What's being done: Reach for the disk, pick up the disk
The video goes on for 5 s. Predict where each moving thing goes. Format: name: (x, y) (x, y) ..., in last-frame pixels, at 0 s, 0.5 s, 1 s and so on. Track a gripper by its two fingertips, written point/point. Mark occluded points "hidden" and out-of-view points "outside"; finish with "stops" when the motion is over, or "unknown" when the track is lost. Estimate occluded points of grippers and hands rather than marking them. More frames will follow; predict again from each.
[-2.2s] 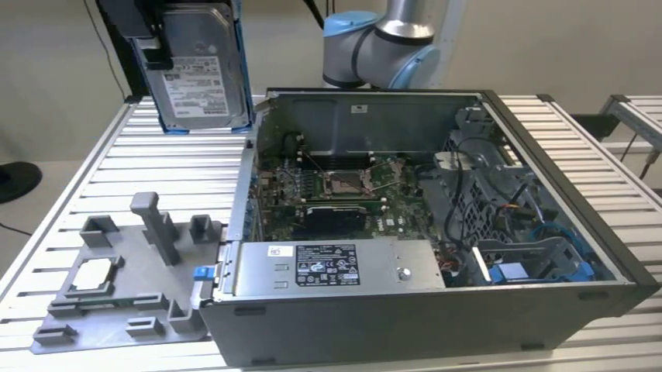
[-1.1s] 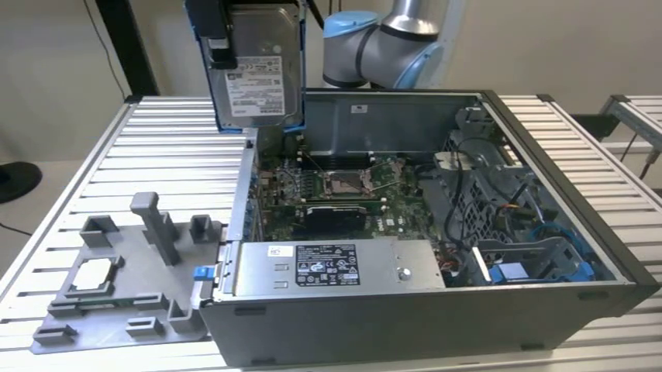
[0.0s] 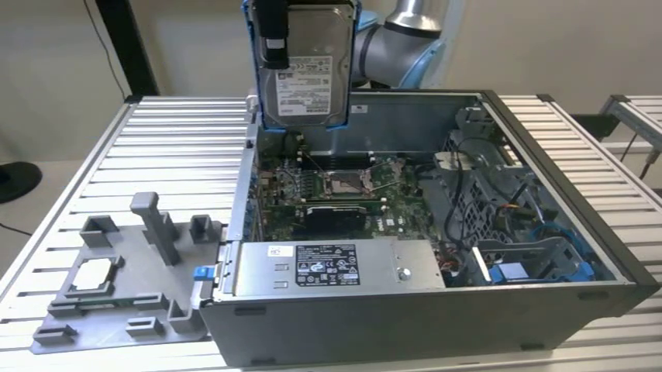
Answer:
hard disk in blue caddy: (303, 67) (318, 66) (333, 66) (350, 66) (366, 66) (382, 65) (395, 65) (407, 65) (419, 65) (431, 65) (442, 65)
black two-finger gripper: (276, 67)/(278, 60) (292, 67)/(293, 60) (309, 67)/(309, 60) (326, 67)/(325, 60) (342, 67)/(341, 60) (358, 67)/(356, 60) (373, 67)/(370, 60) (387, 67)/(383, 60) (399, 67)/(395, 60) (412, 67)/(408, 60) (425, 67)/(420, 60)

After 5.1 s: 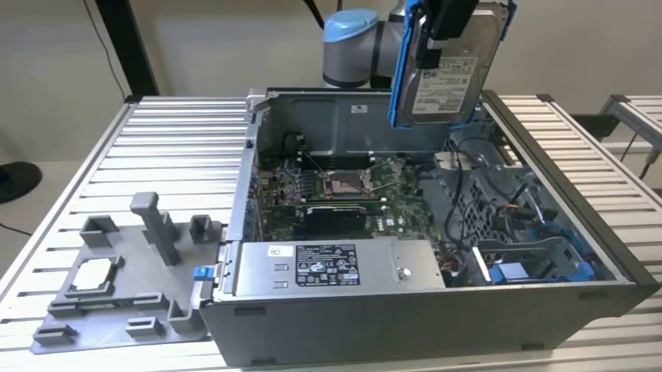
hard disk in blue caddy: (445, 65) (460, 65) (470, 65) (479, 65) (485, 65) (492, 65) (498, 65) (500, 66) (502, 67) (504, 70) (507, 72)
black two-finger gripper: (427, 67)/(422, 60) (444, 67)/(438, 60) (455, 67)/(448, 60) (464, 67)/(457, 60) (471, 67)/(464, 60) (478, 67)/(470, 60) (485, 67)/(477, 60) (487, 68)/(479, 61) (488, 69)/(480, 62) (490, 72)/(482, 64) (492, 74)/(484, 67)

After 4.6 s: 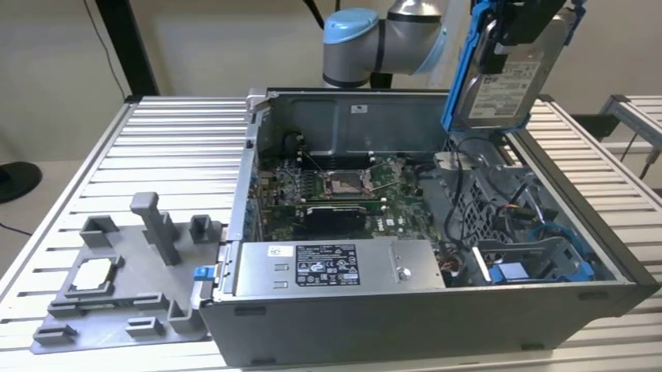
hard disk in blue caddy: (505, 70) (507, 73) (511, 75) (513, 78) (515, 80) (518, 82) (520, 85) (524, 89) (528, 93) (533, 97) (537, 101)
black two-finger gripper: (490, 72)/(482, 65) (493, 75)/(485, 68) (496, 77)/(488, 70) (499, 80)/(490, 73) (500, 82)/(492, 75) (502, 85)/(494, 78) (505, 88)/(496, 80) (509, 92)/(500, 84) (513, 96)/(504, 88) (517, 100)/(509, 93) (521, 104)/(513, 97)

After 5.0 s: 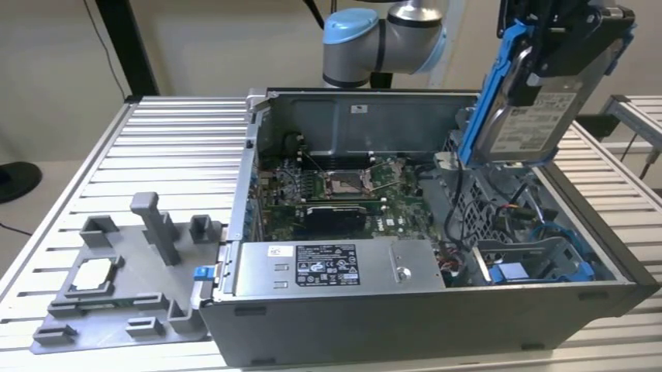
hard disk in blue caddy: (537, 101) (539, 104) (542, 108) (543, 110) (545, 113) (548, 117) (555, 120) (566, 126) (578, 133) (588, 140) (598, 149)
black two-finger gripper: (521, 104)/(513, 97) (525, 108)/(516, 101) (527, 112)/(519, 104) (530, 115)/(521, 107) (531, 118)/(522, 110) (535, 121)/(526, 113) (543, 126)/(534, 118) (555, 132)/(545, 124) (568, 141)/(557, 132) (580, 149)/(569, 140) (590, 158)/(578, 149)

